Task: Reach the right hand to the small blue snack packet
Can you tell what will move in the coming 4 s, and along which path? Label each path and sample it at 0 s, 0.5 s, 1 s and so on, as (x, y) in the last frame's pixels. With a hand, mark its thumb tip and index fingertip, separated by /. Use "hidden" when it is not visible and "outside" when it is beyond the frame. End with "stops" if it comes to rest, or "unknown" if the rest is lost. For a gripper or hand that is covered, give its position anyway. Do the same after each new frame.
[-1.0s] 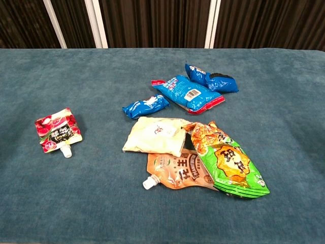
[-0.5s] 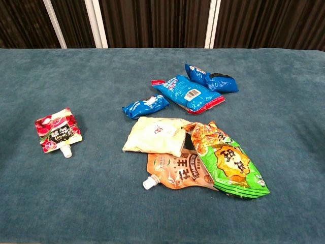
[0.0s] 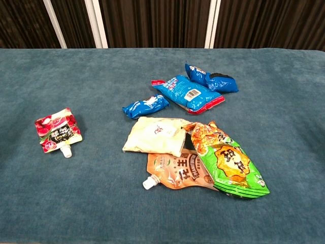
small blue cookie packet: (222, 83) (222, 83) (222, 83) (222, 83) (222, 83) (222, 83) (222, 84) (221, 75) (247, 29)
right robot hand: outside outside (306, 96)/(288, 46) (262, 97)/(249, 54) (235, 101)/(225, 65) (226, 99)/(213, 75) (224, 95)/(211, 77) (225, 79)/(219, 62) (254, 25)/(258, 4)

